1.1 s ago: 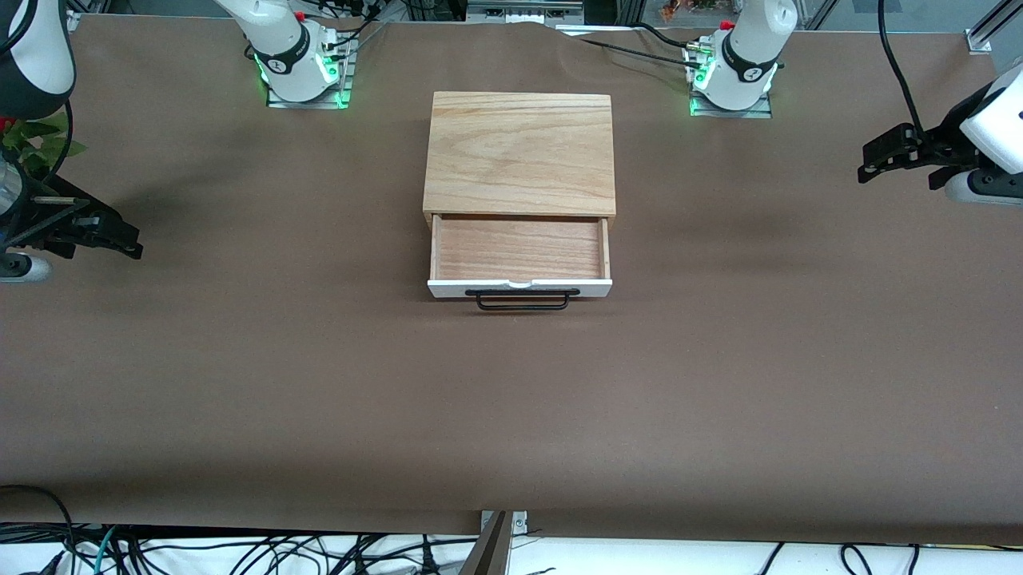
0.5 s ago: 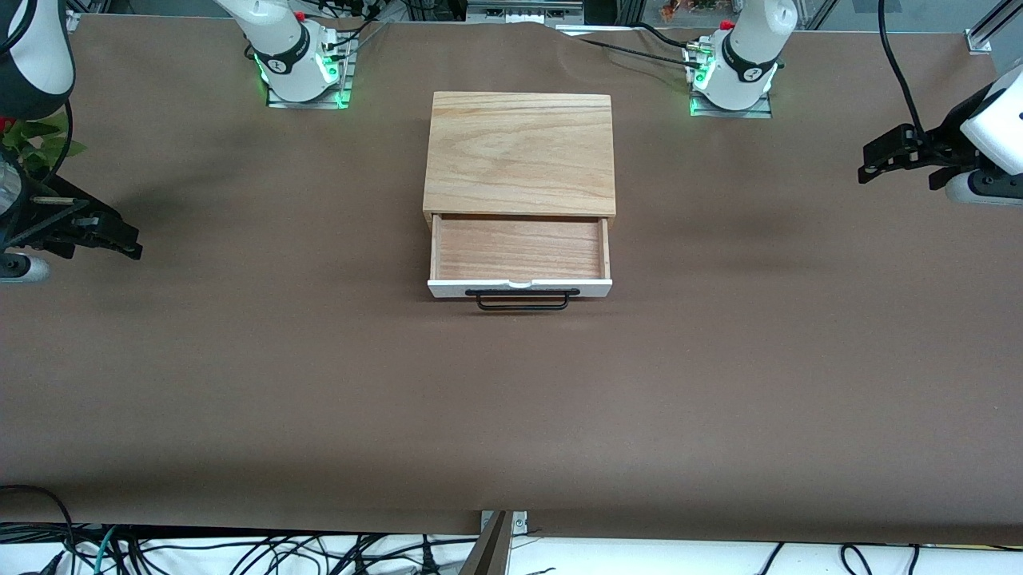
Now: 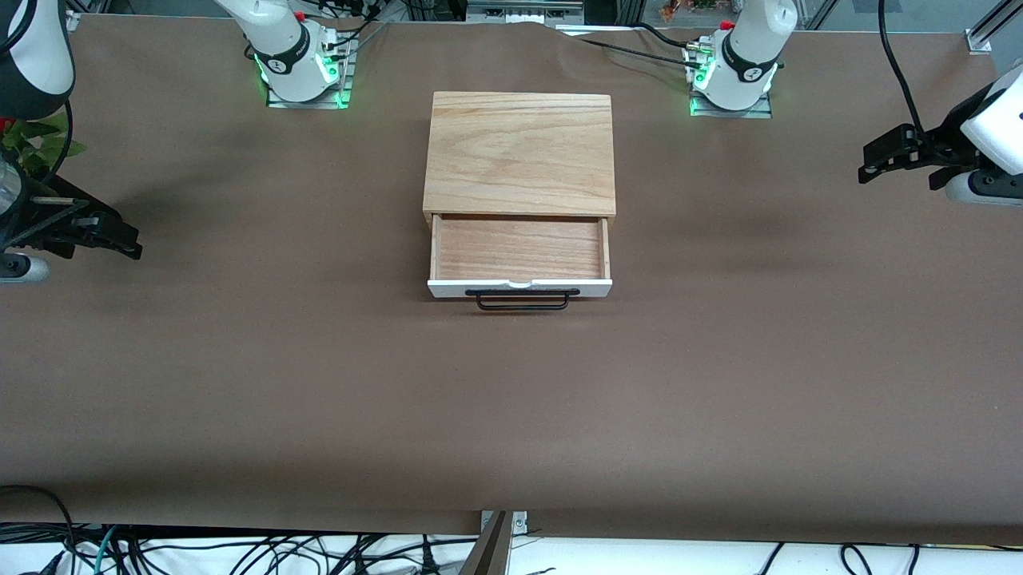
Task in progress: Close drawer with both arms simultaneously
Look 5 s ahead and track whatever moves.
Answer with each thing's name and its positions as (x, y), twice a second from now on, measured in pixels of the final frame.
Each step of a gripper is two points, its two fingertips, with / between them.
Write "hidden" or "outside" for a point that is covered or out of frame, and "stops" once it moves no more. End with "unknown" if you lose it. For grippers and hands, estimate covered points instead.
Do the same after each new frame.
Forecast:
robot's left gripper: (862, 176)/(928, 182) (862, 176)/(928, 182) (862, 176)/(928, 182) (862, 176)/(928, 182) (862, 176)/(928, 182) (862, 176)/(928, 182) (861, 178)/(927, 183) (809, 204)/(866, 212) (714, 245)/(756, 255) (619, 283)/(659, 291) (578, 303)/(615, 305)
robot's right gripper: (75, 254)/(137, 255) (75, 254)/(137, 255) (76, 254)/(138, 255) (79, 255)/(140, 256) (81, 256)/(142, 257) (95, 261)/(154, 261) (130, 271)/(185, 269) (217, 314)/(270, 305) (311, 341)/(358, 329) (378, 350)/(422, 340) (403, 333)/(445, 328)

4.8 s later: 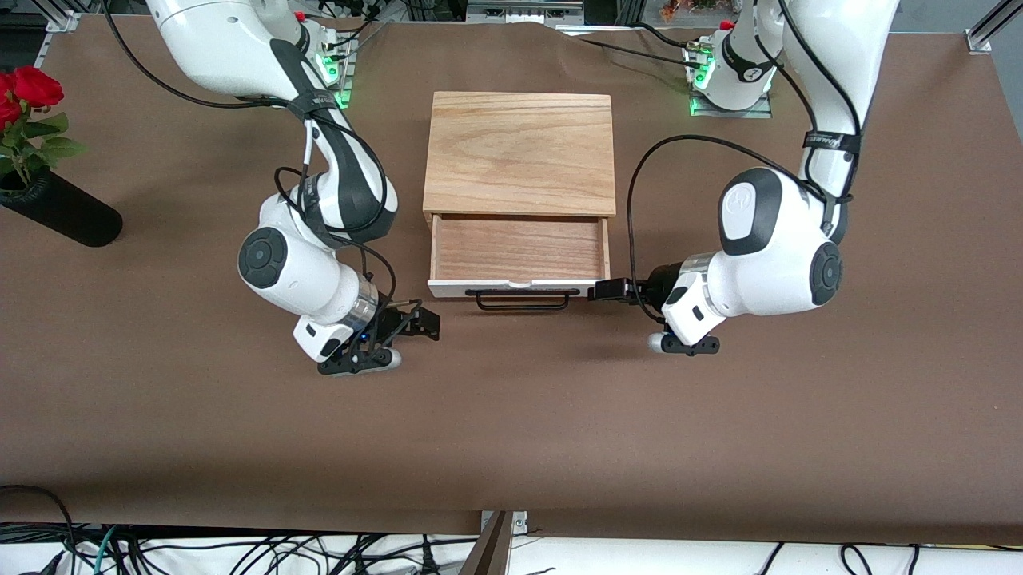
white-fronted wooden drawer: (519, 254) (519, 254) (520, 253) (520, 239) (521, 225) (521, 210) (521, 202) (521, 193) stops
robot's left gripper: (588, 295)/(626, 299) (565, 303)/(602, 305) (555, 295)/(592, 297) (555, 288)/(592, 291) (555, 271)/(592, 276) (554, 248)/(591, 254) (554, 221)/(592, 230) (555, 219)/(593, 228) (559, 234)/(597, 242) (654, 291)/(691, 293) (772, 223)/(824, 231)
robot's right gripper: (393, 342)/(437, 335) (412, 322)/(454, 317) (424, 310)/(466, 303) (428, 295)/(469, 287) (434, 281)/(475, 272) (439, 259)/(479, 248) (437, 235)/(478, 224) (438, 232)/(478, 220) (430, 257)/(471, 245) (365, 309)/(408, 293) (259, 337)/(307, 327)

